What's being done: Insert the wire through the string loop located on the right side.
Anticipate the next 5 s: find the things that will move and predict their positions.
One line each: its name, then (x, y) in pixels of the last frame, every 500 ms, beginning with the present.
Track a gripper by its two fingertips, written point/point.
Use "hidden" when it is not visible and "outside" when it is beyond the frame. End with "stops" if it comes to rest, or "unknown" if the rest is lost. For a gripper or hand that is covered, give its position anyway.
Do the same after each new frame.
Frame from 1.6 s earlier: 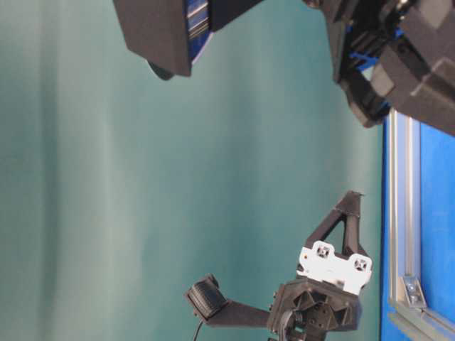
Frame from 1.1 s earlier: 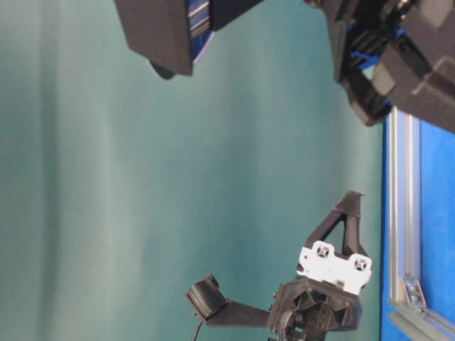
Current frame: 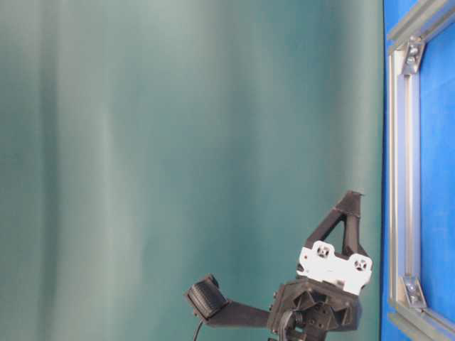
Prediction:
left gripper: (358, 193)/(355, 192) (358, 193)/(355, 192) (358, 193)/(355, 192) (358, 193)/(355, 192) (358, 193)/(355, 192) (358, 193)/(355, 192) (358, 193)/(355, 192) (358, 193)/(355, 192) (376, 189)/(373, 188) (421, 180)/(416, 179) (440, 171)/(435, 170)

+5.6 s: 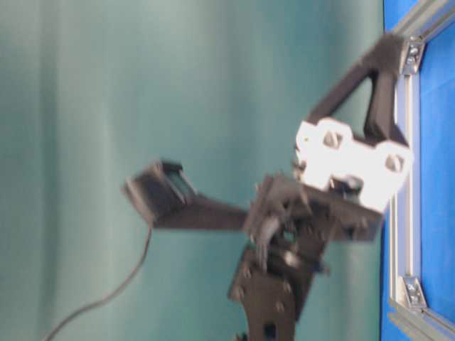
left gripper: (396, 36)/(392, 35) (398, 6)/(393, 5) (400, 4)/(395, 4) outside outside outside outside outside outside outside outside

